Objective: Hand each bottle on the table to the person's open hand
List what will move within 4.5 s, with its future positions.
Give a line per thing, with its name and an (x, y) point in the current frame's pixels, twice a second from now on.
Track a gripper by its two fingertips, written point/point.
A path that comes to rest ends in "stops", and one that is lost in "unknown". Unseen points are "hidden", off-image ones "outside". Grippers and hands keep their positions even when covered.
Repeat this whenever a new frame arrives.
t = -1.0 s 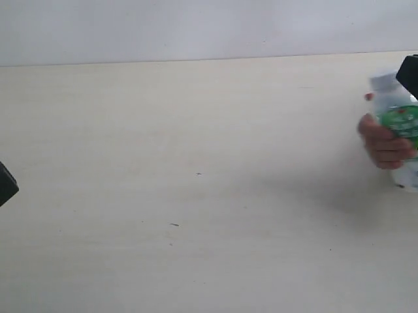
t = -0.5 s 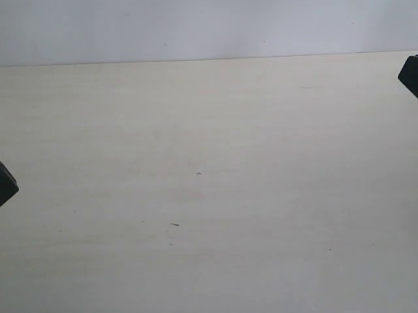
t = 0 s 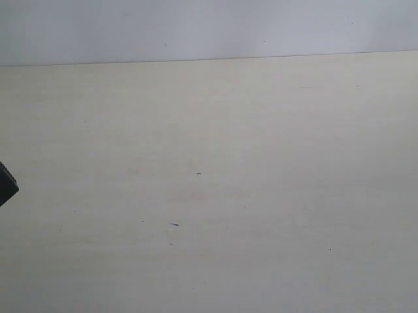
robot's left gripper: (15, 168)/(15, 169) (15, 168)/(15, 169) (15, 168)/(15, 169) (15, 168)/(15, 169) outside outside outside stops

